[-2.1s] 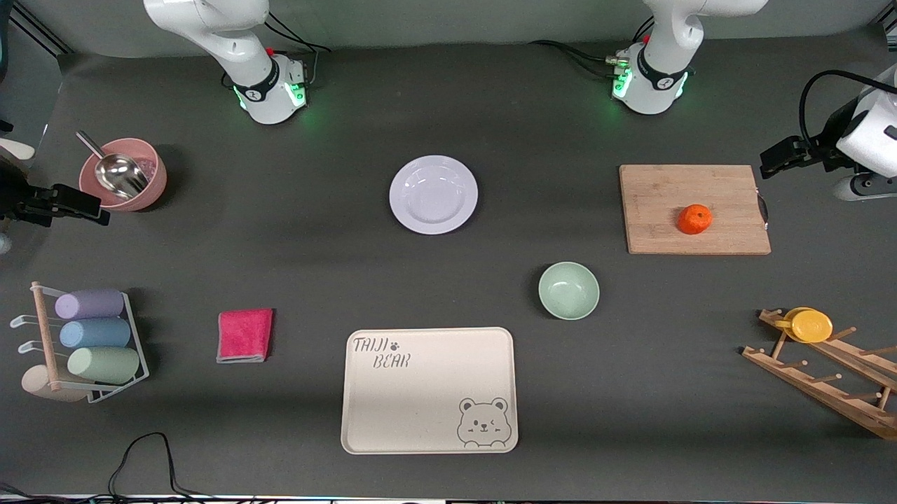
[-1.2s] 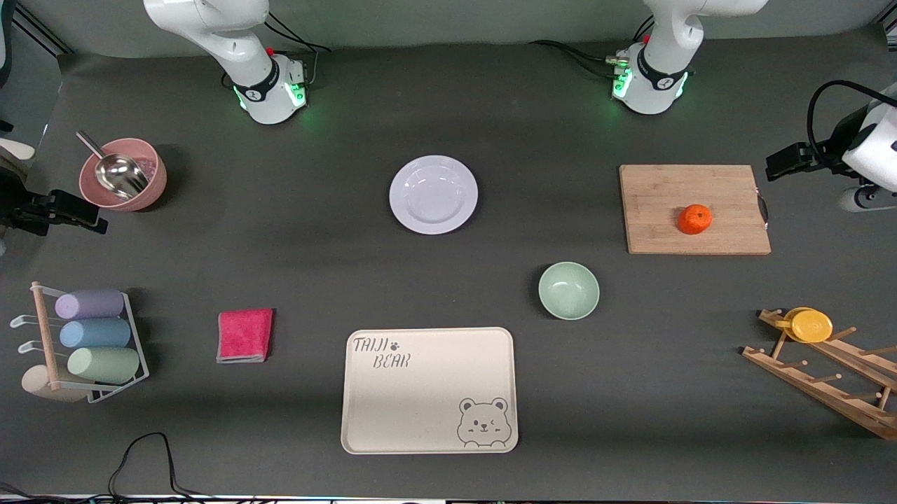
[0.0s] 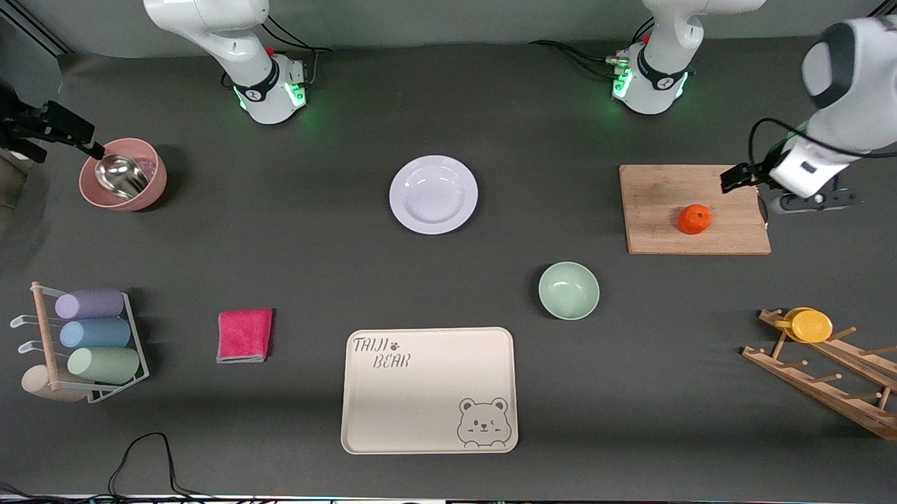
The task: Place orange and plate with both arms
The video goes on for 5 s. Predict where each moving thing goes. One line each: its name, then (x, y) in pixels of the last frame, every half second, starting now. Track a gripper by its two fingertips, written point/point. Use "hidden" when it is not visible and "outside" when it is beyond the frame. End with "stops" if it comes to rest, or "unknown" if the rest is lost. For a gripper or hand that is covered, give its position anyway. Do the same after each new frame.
orange: (694, 218) (694, 218) (694, 218) (694, 218) (731, 202) (810, 143) (751, 133) hidden hidden hidden hidden
robot's left gripper: (726, 188)/(770, 184) (691, 218)/(729, 215) (680, 225)/(716, 222) (684, 226)/(711, 224) (711, 214)/(740, 211) (792, 152)/(833, 147) (718, 148)/(759, 143) (539, 199)/(572, 189) (450, 213)/(477, 203) (422, 201)/(446, 192) (419, 198)/(442, 189)
robot's right gripper: (47, 158)/(101, 156) (83, 140)/(134, 138) (162, 145)/(199, 137) (244, 165)/(265, 152) (296, 182)/(306, 166) (318, 196)/(324, 182) (330, 196)/(333, 183) stops

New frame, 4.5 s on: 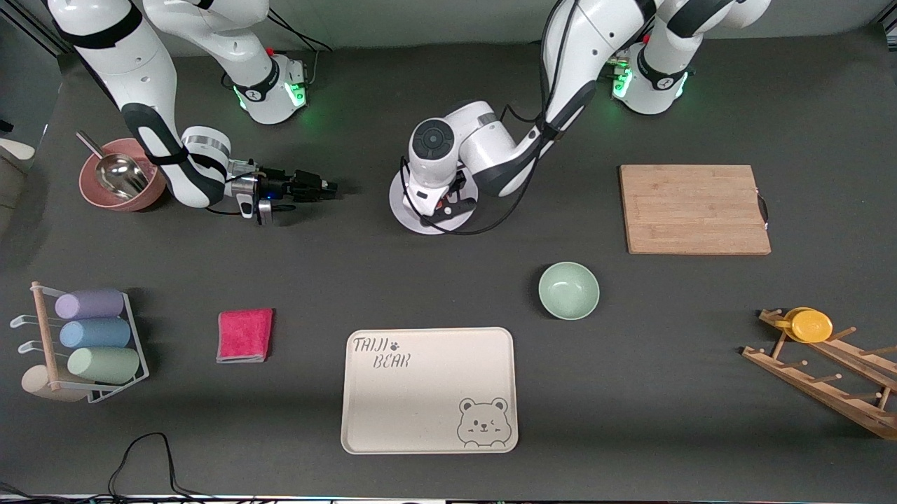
orange: hidden hidden hidden hidden (437, 195) (439, 195) (441, 196) (443, 197) (442, 232) (439, 296) (435, 360)
pale lavender plate: (433, 195) (433, 195) (433, 195) (433, 195) (433, 195) (434, 195) (436, 195) (438, 195) (437, 229) (433, 293) (429, 358)
robot's left gripper: (422, 202)/(446, 193) (419, 198)/(442, 189) (416, 202)/(448, 188) (451, 214)/(487, 198) (560, 214)/(608, 204) (711, 217)/(766, 212) (741, 205)/(796, 198) (752, 205)/(808, 197) stops
robot's right gripper: (335, 194)/(337, 187) (335, 194)/(337, 187) (336, 195)/(338, 188) (358, 199)/(361, 193) (389, 202)/(393, 195) (402, 202)/(404, 198) (403, 202)/(403, 202) (401, 208)/(401, 207) (402, 210)/(402, 210) (392, 298)/(393, 297) (383, 382)/(383, 382)

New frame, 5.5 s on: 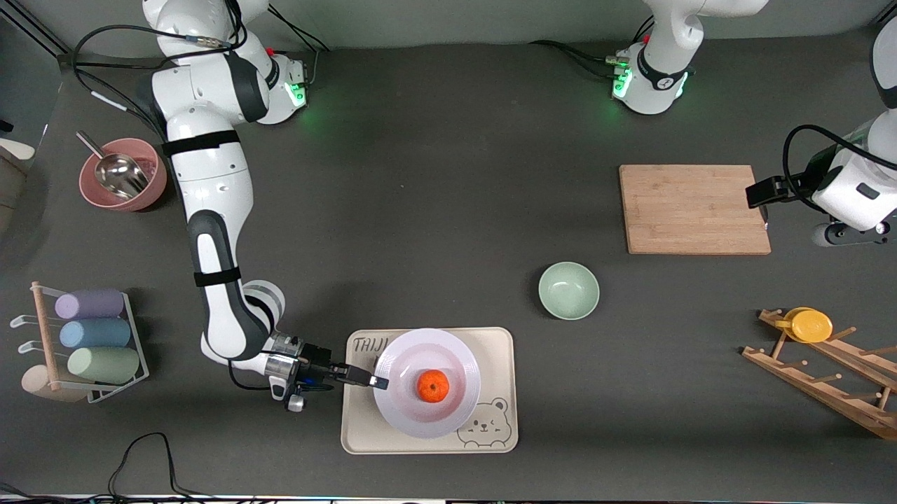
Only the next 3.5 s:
robot's left gripper: (752, 202)/(810, 196) (751, 203)/(808, 196) (750, 203)/(808, 196) (749, 200)/(806, 193) (746, 200)/(803, 194) (746, 200)/(803, 194) (757, 185)/(815, 179) (760, 181)/(819, 174)
robot's right gripper: (388, 386)/(388, 386) (390, 380)/(390, 380) (378, 380)/(385, 378) (317, 378)/(333, 376) (200, 335)/(233, 324) (84, 244)/(132, 237) (62, 217)/(115, 214) (57, 219)/(110, 217)

